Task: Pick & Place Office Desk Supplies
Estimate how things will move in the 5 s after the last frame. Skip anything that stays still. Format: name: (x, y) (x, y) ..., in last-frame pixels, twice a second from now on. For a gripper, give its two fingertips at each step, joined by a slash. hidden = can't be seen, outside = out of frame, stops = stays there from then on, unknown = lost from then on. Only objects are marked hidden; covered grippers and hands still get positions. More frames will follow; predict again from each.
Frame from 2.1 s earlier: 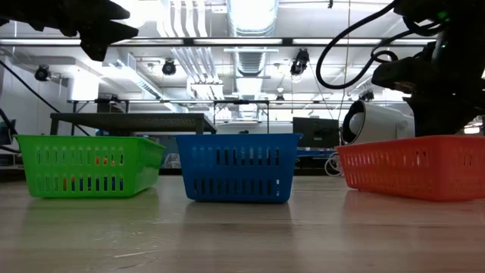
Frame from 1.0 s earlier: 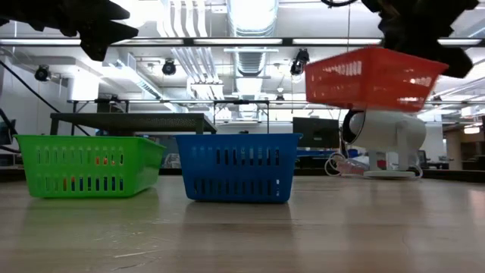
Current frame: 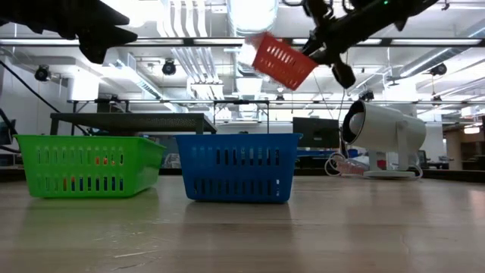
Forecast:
red plastic basket: (280, 61) (248, 52) (221, 52) (198, 57) (188, 82) (188, 85) (184, 100) stops
robot's left gripper: (136, 35)/(129, 19) (132, 51)/(124, 39) (122, 74)/(113, 66) (125, 65)/(117, 55) (125, 64)/(117, 54) (129, 59)/(123, 49) (129, 60)/(123, 50) (128, 63)/(123, 54) stops
robot's right gripper: (289, 66)/(289, 67) (264, 64)/(265, 65) (229, 47)/(229, 47) (216, 60)/(216, 60) (210, 83)/(210, 83) (212, 87)/(213, 87) (209, 101)/(209, 101) (208, 100)/(208, 101) (208, 101)/(209, 102) (203, 97)/(209, 102) (205, 86)/(211, 91)

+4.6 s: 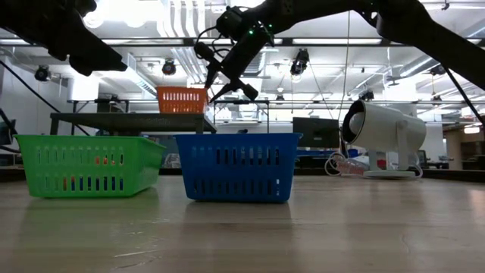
robot's left gripper: (127, 66)/(121, 58) (128, 61)/(123, 53) (120, 40)/(114, 30) (109, 40)/(100, 30) (101, 28)/(92, 16) (88, 22)/(75, 5) (86, 25)/(74, 5) (86, 30)/(74, 11) stops
robot's right gripper: (203, 97)/(209, 102) (206, 77)/(212, 83) (219, 39)/(225, 45) outside (278, 29)/(282, 35) (288, 52)/(290, 58) (285, 45)/(287, 51) (281, 35)/(282, 40) (279, 56)/(281, 61) (269, 83)/(269, 86) (258, 89)/(260, 95)

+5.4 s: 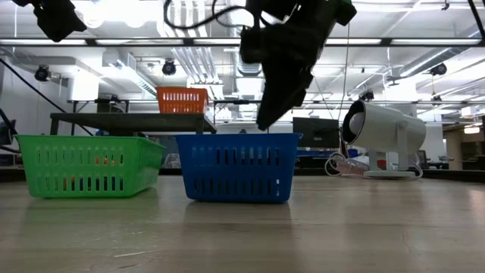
blue plastic basket: (238, 168) (238, 168) (238, 168) (238, 168) (238, 168) (237, 168) (236, 168) (236, 168) (236, 167) (236, 165) (235, 154)
robot's right gripper: (259, 122)/(261, 127) (259, 145)/(261, 147) (258, 157)/(260, 159) (255, 100)/(256, 107) (249, 67)/(250, 80) (251, 103)/(251, 112) (252, 130)/(250, 137) (266, 141)/(262, 147) (270, 148)/(267, 151) (270, 153)/(270, 154) (265, 148)/(265, 148)

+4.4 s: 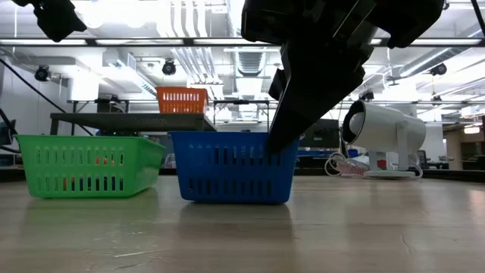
blue plastic basket: (236, 167) (235, 156) (234, 145) (237, 143) (235, 161) (239, 165) (237, 151) (229, 129) (217, 108) (188, 94) (156, 78)
robot's right gripper: (271, 153)/(270, 154) (266, 152)/(266, 152) (260, 118)/(260, 118) (263, 117)/(263, 117) (264, 156)/(264, 156) (263, 153)/(263, 153) (266, 135)/(266, 135) (262, 116)/(262, 116) (240, 94)/(240, 93) (211, 68)/(211, 68) (184, 62)/(184, 62)

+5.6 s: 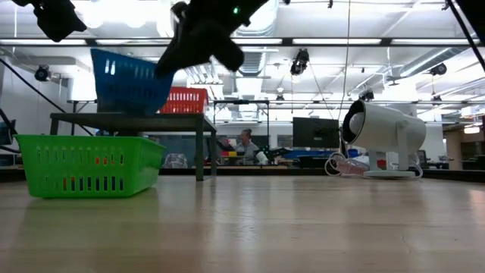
blue plastic basket: (133, 82) (125, 74) (130, 80) (139, 86) (156, 88) (192, 96) (224, 104) (251, 102) (249, 102) (247, 101) (236, 114)
robot's right gripper: (158, 69)/(158, 69) (147, 64)/(147, 64) (154, 73)/(154, 73) (161, 75)/(161, 75) (168, 76)/(168, 76) (213, 76)/(213, 76) (243, 88)/(243, 88) (264, 86)/(264, 86) (264, 92)/(264, 92) (261, 93)/(261, 93) (249, 105)/(249, 105)

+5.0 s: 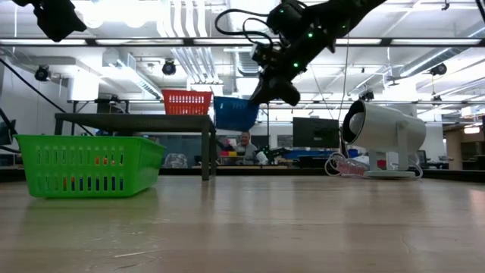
red plastic basket: (187, 102) (169, 102) (147, 101) (127, 100) (118, 100) (114, 99) stops
blue plastic basket: (236, 114) (216, 109) (195, 104) (177, 99) (168, 97) (164, 96) (164, 96) (163, 97) (163, 100) stops
robot's right gripper: (249, 105)/(249, 105) (229, 104)/(229, 104) (209, 100)/(209, 100) (190, 95)/(190, 95) (181, 91)/(181, 91) (177, 89)/(177, 89) (177, 89)/(177, 89) (175, 87)/(176, 86) (177, 88)/(178, 87) (177, 86)/(179, 84) (178, 63)/(180, 63)

